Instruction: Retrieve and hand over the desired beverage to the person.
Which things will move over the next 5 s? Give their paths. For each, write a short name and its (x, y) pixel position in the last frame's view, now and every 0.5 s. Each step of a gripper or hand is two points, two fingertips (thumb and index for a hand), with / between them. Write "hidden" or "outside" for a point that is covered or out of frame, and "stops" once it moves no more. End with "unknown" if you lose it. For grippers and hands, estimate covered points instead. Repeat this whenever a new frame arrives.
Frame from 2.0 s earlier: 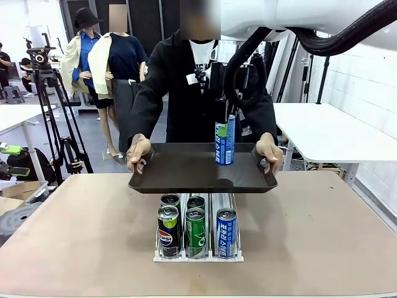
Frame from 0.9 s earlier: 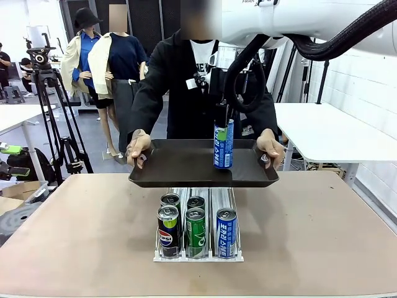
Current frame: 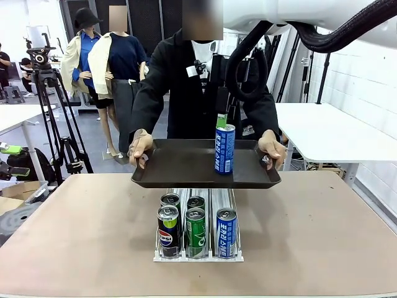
dark brown serving tray: (206, 164) (206, 163) (205, 161) (205, 161) (205, 162) (204, 149) (205, 122) (209, 111) (208, 131) (204, 146) (201, 149)
blue Pocari Sweat can: (225, 150) (224, 148) (224, 147) (224, 147) (223, 147) (222, 134) (219, 107) (220, 100) (217, 122) (214, 138) (212, 142)
hand on the left: (136, 156)/(134, 165) (136, 155)/(134, 164) (136, 153)/(133, 162) (136, 154)/(133, 163) (136, 154)/(133, 163) (138, 141)/(135, 150) (146, 112)/(143, 124) (160, 104)/(159, 114) (164, 128)/(166, 135) (168, 140)/(157, 154) (184, 153)/(168, 168)
hand on the right: (276, 156)/(277, 168) (276, 155)/(277, 167) (275, 153)/(277, 165) (275, 154)/(277, 165) (274, 153)/(276, 165) (269, 142)/(273, 153) (260, 117)/(265, 129) (253, 106)/(256, 118) (245, 127)/(248, 137) (240, 145)/(244, 151) (238, 148)/(241, 154)
robot's right gripper: (230, 119)/(221, 127) (233, 114)/(222, 123) (233, 114)/(222, 123) (233, 114)/(222, 123) (235, 114)/(224, 122) (264, 93)/(250, 91) (299, 83)/(287, 70) (334, 105)/(325, 86) (346, 144)/(340, 124) (348, 156)/(344, 132) (341, 151)/(339, 126)

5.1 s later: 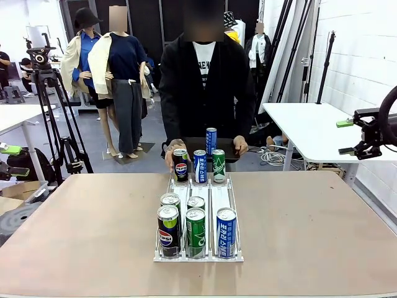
black Pepsi can: (181, 165) (180, 155) (180, 135) (179, 112) (178, 104) (178, 103) (177, 103) (177, 104) (178, 117) (179, 135) (180, 150)
hand on the left: (187, 155)/(171, 171) (188, 150)/(172, 162) (189, 132)/(173, 142) (189, 109)/(172, 116) (188, 100)/(172, 106) (188, 99)/(172, 106) (187, 99)/(171, 106) (187, 100)/(171, 107) (187, 114)/(171, 122) (188, 130)/(170, 140) (188, 143)/(168, 154)

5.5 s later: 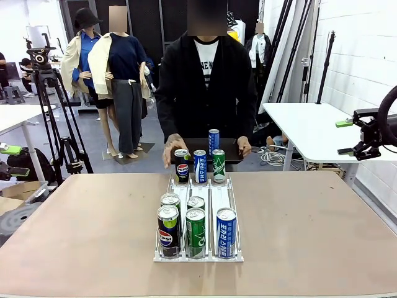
blue Pocari Sweat can: (213, 143) (213, 142) (211, 141) (209, 140) (210, 139) (212, 138) stops
hand on the left: (189, 155)/(166, 167) (169, 144)/(162, 154) (160, 144)/(160, 152) (156, 144)/(157, 152) (157, 142)/(159, 149) (160, 140)/(161, 148) stops
hand on the right: (241, 148)/(244, 156) (240, 147)/(243, 154) (237, 146)/(241, 152) (236, 146)/(240, 153) (237, 144)/(241, 151) (241, 142)/(243, 150) (244, 141)/(245, 149) stops
robot's left gripper: (21, 152)/(28, 171) (21, 152)/(28, 171) (21, 152)/(29, 171) (39, 145)/(43, 165) (69, 133)/(69, 154) (99, 139)/(92, 158) (127, 151)/(111, 164) (146, 168)/(124, 177) (163, 177)/(137, 181) (173, 185)/(145, 185) (176, 194)/(148, 191)

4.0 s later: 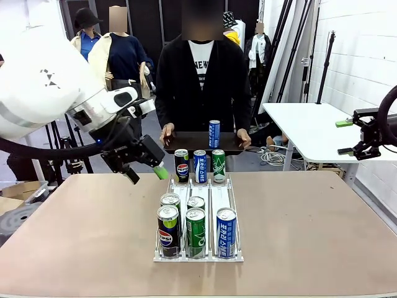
robot's left gripper: (163, 177)/(137, 181) (173, 185)/(145, 185) (176, 194)/(148, 191) (177, 202)/(149, 199) (178, 208)/(150, 204) (181, 212)/(152, 208) (180, 215)/(151, 211) (179, 221)/(150, 218) stops

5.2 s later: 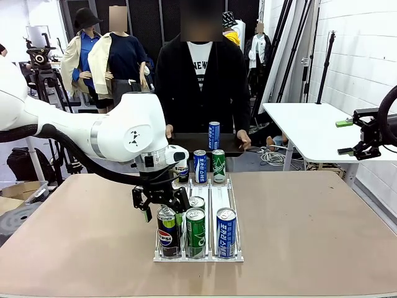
black Pepsi can: (169, 232) (168, 231) (168, 231) (168, 226) (167, 208) (162, 183) (153, 164) (114, 151) (75, 138) (60, 135) (62, 139)
black Pepsi can: (171, 218) hidden hidden hidden hidden (169, 229) stops
robot's left gripper: (179, 224)/(150, 220) (178, 226)/(159, 223) (179, 226)/(160, 223) (179, 226)/(160, 223) (179, 204)/(159, 201) (178, 176)/(156, 173) (168, 157)/(145, 155) (127, 130)/(105, 129) (78, 118)/(57, 117) (70, 129)/(52, 127) (71, 132)/(54, 131)

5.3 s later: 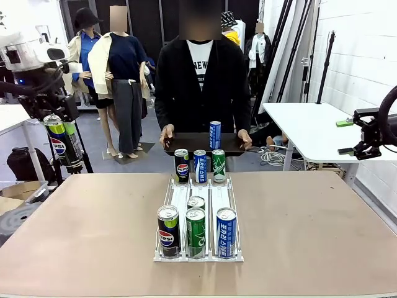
dark brown serving tray: (204, 145) (204, 141) (205, 134) (205, 144) (203, 158) (202, 164) (201, 165) (200, 165) (199, 165) stops
blue Pocari Sweat can: (215, 135) (215, 130) (217, 120) (220, 129) (220, 143) (219, 149) (219, 150) (218, 150) (217, 150) stops
black Pepsi can: (63, 141) (63, 141) (63, 141) (63, 141) (63, 141) (64, 141) (75, 131) (96, 121) (122, 122) (146, 124) (158, 130)
hand on the left: (162, 140)/(164, 147) (158, 135)/(160, 142) (152, 127)/(154, 135) (154, 133)/(144, 146) (148, 145)/(135, 156) (144, 150)/(131, 162) (138, 153)/(130, 164) (133, 155)/(130, 164) (132, 155)/(129, 164) (130, 155)/(127, 164) (128, 155)/(126, 164)
hand on the right: (246, 142)/(246, 149) (248, 135)/(249, 145) (256, 125)/(257, 137) (265, 133)/(266, 147) (270, 148)/(271, 160) (271, 155)/(272, 166) (270, 157)/(271, 169) (270, 158)/(270, 169) (270, 158)/(270, 169) stops
robot's left gripper: (71, 133)/(54, 132) (71, 133)/(54, 132) (71, 133)/(54, 132) (71, 133)/(54, 132) (71, 133)/(54, 132) (71, 133)/(54, 132) (80, 126)/(63, 125) (103, 110)/(87, 109) (129, 111)/(114, 109) (153, 117)/(140, 115) (166, 123)/(155, 120)

